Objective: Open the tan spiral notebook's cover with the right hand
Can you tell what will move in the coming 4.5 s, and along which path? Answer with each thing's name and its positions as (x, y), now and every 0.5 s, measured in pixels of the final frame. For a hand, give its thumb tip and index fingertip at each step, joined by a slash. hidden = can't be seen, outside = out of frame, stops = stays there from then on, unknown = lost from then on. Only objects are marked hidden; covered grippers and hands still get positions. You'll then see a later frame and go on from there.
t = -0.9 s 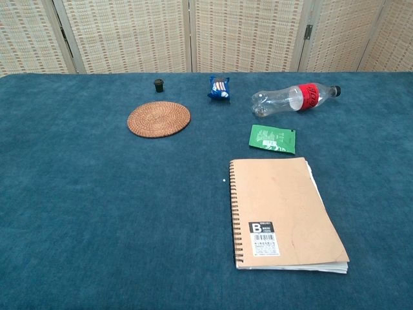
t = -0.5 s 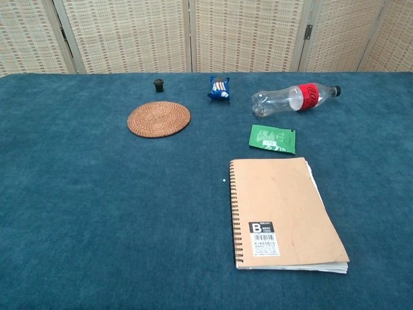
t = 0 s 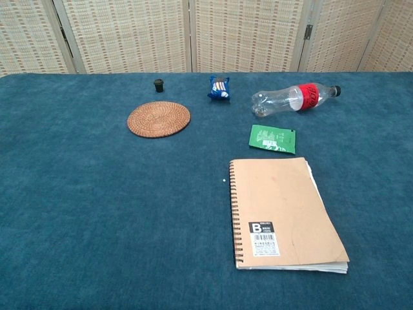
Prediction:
tan spiral notebook: (281, 216) (281, 216) (281, 216) (281, 216) (280, 216) (274, 213) (253, 206) (217, 200) (175, 196) (160, 198)
right robot hand: outside (388, 215)/(352, 144) (357, 218)/(325, 152) (339, 213)/(311, 148) (332, 215)/(304, 150) (321, 209)/(296, 144) (295, 195)/(271, 128) (230, 176)/(201, 104) (160, 163)/(123, 95) (144, 157)/(108, 92)

